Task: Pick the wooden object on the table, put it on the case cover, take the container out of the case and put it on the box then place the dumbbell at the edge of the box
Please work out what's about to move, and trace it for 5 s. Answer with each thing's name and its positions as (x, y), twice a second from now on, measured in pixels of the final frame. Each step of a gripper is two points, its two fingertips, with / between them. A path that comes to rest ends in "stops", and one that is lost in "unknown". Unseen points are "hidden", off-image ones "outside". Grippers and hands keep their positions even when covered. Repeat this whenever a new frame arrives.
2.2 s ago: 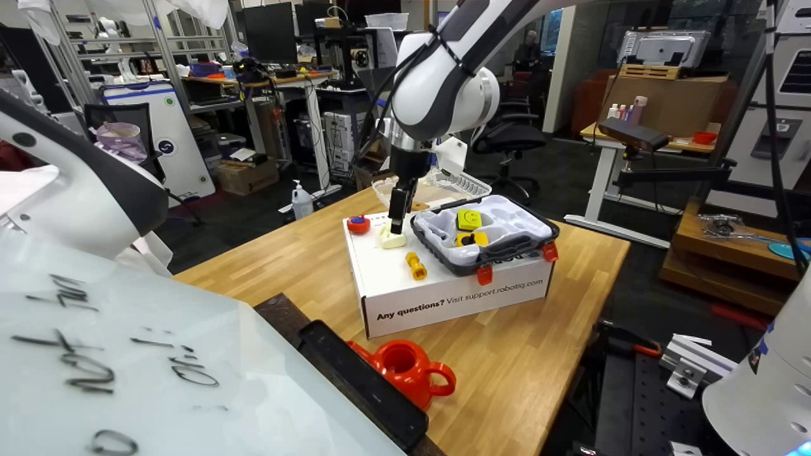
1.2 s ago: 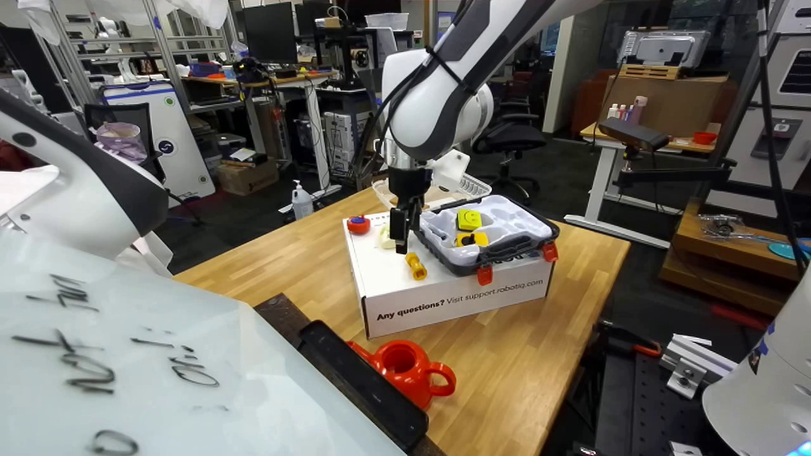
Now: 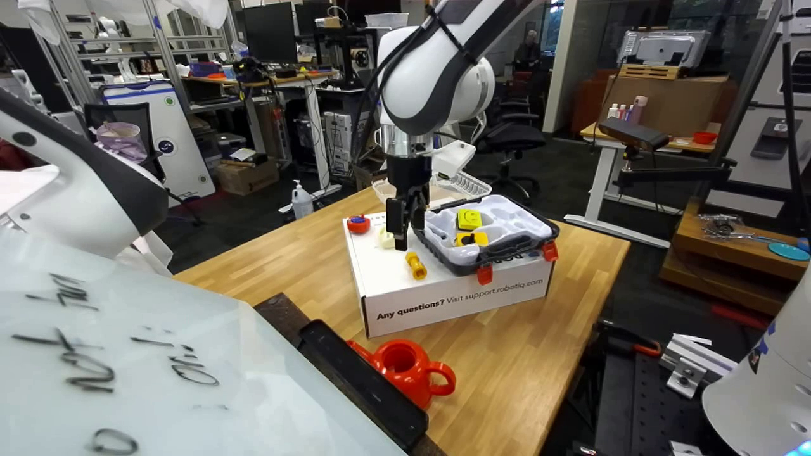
gripper: (418, 228)/(403, 248) (419, 245)/(397, 260) (400, 242)/(375, 254) (402, 242)/(376, 254) (410, 242)/(381, 257) (422, 245)/(389, 259) (426, 253)/(391, 265) (424, 258)/(387, 268) (423, 260)/(386, 269) (412, 264)/(394, 268) (409, 263)/(397, 266)

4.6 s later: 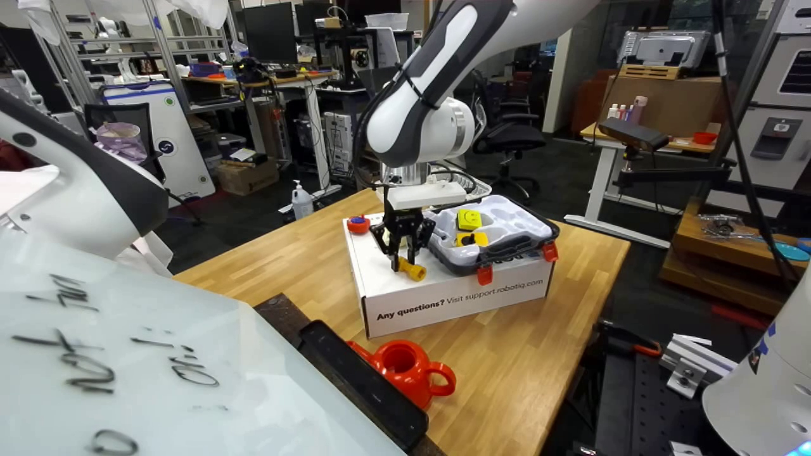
yellow toy dumbbell: (411, 269) (407, 267) (403, 261) (404, 257) (404, 253) (403, 251) (401, 251) (395, 253) (383, 256) (371, 259) (367, 263)
gripper: (410, 265)/(396, 269) (408, 263)/(397, 266) (402, 257)/(392, 261) (405, 254)/(398, 259) (399, 250)/(396, 256) (397, 253)/(395, 259) (396, 252)/(394, 257) (390, 252)/(388, 257) (365, 258)/(364, 264) (362, 260)/(361, 266) (367, 255)/(365, 266)

